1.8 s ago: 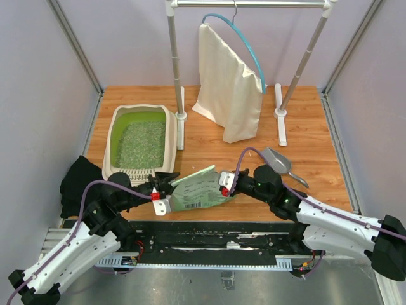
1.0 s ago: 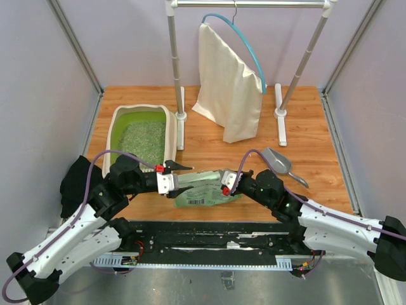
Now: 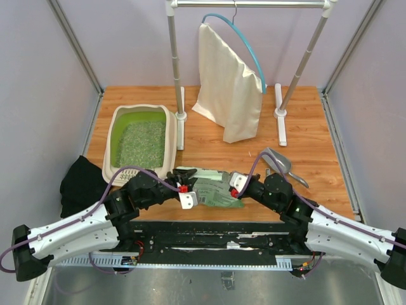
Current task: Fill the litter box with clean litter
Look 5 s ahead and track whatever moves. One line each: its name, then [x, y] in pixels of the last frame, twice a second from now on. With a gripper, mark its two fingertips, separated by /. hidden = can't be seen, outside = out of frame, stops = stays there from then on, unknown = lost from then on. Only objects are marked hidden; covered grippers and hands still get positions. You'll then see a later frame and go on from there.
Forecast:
green litter bag: [209, 188] [207, 190] [209, 191] [209, 193] [208, 194] [207, 194] [208, 195] [209, 196] [209, 196] [209, 194] [209, 192]
robot's left gripper: [197, 171]/[198, 177] [195, 180]/[195, 180] [191, 191]/[191, 191] [187, 193]/[187, 193] [186, 194]/[186, 194] [186, 192]/[185, 195] [189, 179]/[192, 209] [211, 172]/[218, 196] [207, 174]/[210, 188] [203, 180]/[203, 183] [202, 183]/[202, 183]
robot's right gripper: [230, 173]/[230, 173] [231, 182]/[232, 179] [230, 171]/[239, 156] [222, 188]/[231, 174] [222, 193]/[227, 184] [225, 191]/[225, 189] [227, 190]/[227, 190] [229, 192]/[229, 191] [229, 191]/[229, 191] [229, 189]/[229, 188] [220, 187]/[224, 176]

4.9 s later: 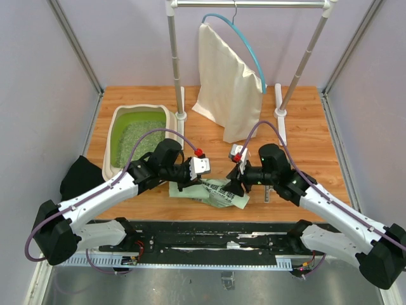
green litter bag: [209, 193] [210, 192] [212, 192] [211, 189] [209, 184] [204, 179] stops
robot's left gripper: [202, 183]/[202, 183] [203, 184]/[203, 184] [197, 175]/[200, 183] [196, 176]/[196, 176] [190, 170]/[190, 170] [187, 169]/[187, 169] stops
robot's right gripper: [222, 188]/[226, 178] [204, 187]/[208, 176] [208, 181]/[208, 181] [215, 183]/[216, 182] [233, 185]/[233, 184] [229, 183]/[236, 171] [216, 179]/[219, 171] [233, 176]/[233, 176] [236, 177]/[236, 177] [246, 179]/[246, 179] [242, 177]/[248, 165]

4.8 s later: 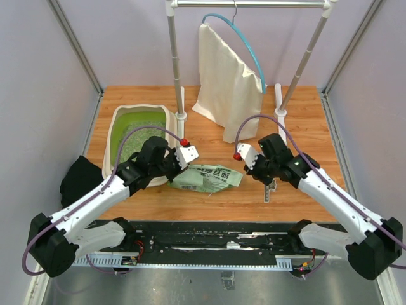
robot's left gripper: [187, 168]/[187, 168] [188, 170]/[188, 170] [190, 167]/[192, 170] [197, 161]/[200, 169] [201, 168]/[201, 168] [199, 169]/[199, 169] [198, 171]/[198, 171] [197, 171]/[197, 171] [197, 171]/[197, 171] [195, 169]/[195, 169] [194, 167]/[196, 171]
robot's right gripper: [254, 178]/[255, 176] [219, 173]/[226, 158] [204, 167]/[204, 165] [205, 168]/[205, 167] [218, 171]/[218, 170] [225, 179]/[229, 166] [211, 174]/[211, 172] [233, 181]/[233, 181] [239, 180]/[239, 180] [256, 182]/[256, 181] [266, 169]/[280, 167]

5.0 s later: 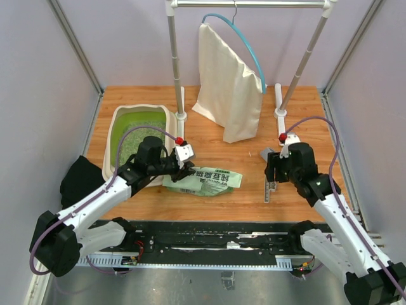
green litter bag: [203, 181] [204, 175] stops
piano-key bag clip: [268, 186] [268, 186] [268, 186] [267, 186] [265, 186] [261, 173] [242, 173] [229, 172] [223, 168] [222, 169] [221, 170]
robot's left gripper: [194, 166]/[196, 171] [193, 158]/[200, 175] [189, 148]/[199, 167] [186, 146]/[199, 162] [182, 152]/[194, 163] [184, 154]/[195, 158] [200, 159]/[214, 159] [205, 158]/[218, 154] [211, 156]/[219, 154] [215, 155]/[218, 154] [213, 156]/[216, 155]
robot's right gripper: [266, 171]/[280, 169] [274, 182]/[287, 187] [272, 179]/[281, 183] [270, 182]/[275, 184] [269, 181]/[270, 181] [267, 171]/[267, 171] [243, 167]/[244, 167] [231, 167]/[231, 167] [223, 166]/[224, 165] [223, 168]/[227, 164] [226, 166]/[243, 157]

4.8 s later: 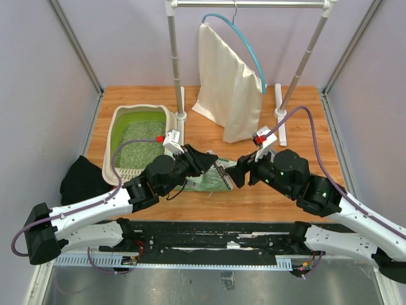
green litter bag: [204, 173] [204, 173] [204, 173] [204, 173] [203, 172] [202, 172] [202, 172] [201, 171] [203, 176] [206, 184] [208, 186]
piano-key bag clip: [221, 170] [221, 170] [220, 171] [220, 171] [231, 166] [243, 163] [245, 164] [243, 166] [243, 167] [234, 169] [226, 164]
robot's left gripper: [214, 156]/[217, 155] [213, 156]/[216, 156] [213, 157]/[216, 156] [213, 157]/[216, 156] [200, 158]/[217, 157] [187, 135]/[206, 144] [194, 144]/[205, 159] [193, 148]/[199, 158] [197, 162]/[197, 162] [201, 177]/[201, 177] [202, 176]/[202, 176]
robot's right gripper: [226, 167]/[241, 157] [221, 174]/[233, 165] [220, 174]/[227, 168] [220, 173]/[226, 169] [232, 166]/[233, 166] [253, 161]/[253, 161] [249, 164]/[250, 164] [248, 166]/[248, 166] [249, 167]/[249, 166] [242, 169]/[243, 168] [231, 163]/[231, 162]

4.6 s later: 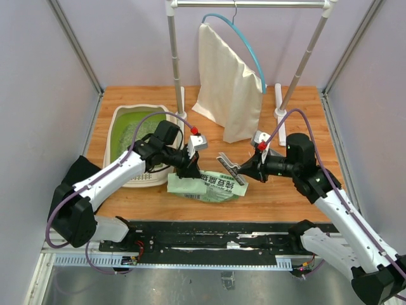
green litter bag: [207, 186] [208, 186] [208, 186] [208, 185] [207, 184] [207, 183] [206, 182] stops
piano-key bag clip: [232, 169] [224, 162] [219, 161] [218, 159] [216, 153] [216, 152] [229, 147] [239, 146] [235, 150] [224, 146] [223, 152]
robot's left gripper: [201, 177]/[201, 177] [203, 176]/[203, 176] [202, 177]/[202, 177] [202, 177]/[202, 177] [202, 175]/[202, 175] [202, 174]/[202, 174] [204, 171]/[206, 174] [213, 164]/[215, 170] [215, 168]/[215, 168] stops
robot's right gripper: [238, 169]/[238, 168] [229, 160]/[230, 159] [225, 161]/[225, 160] [225, 162]/[225, 161] [221, 154]/[221, 153] [219, 152]/[220, 152] [238, 146]/[238, 145] [245, 148]/[246, 147] [240, 151]/[240, 150] [230, 147]/[230, 146] [229, 156]/[230, 155]

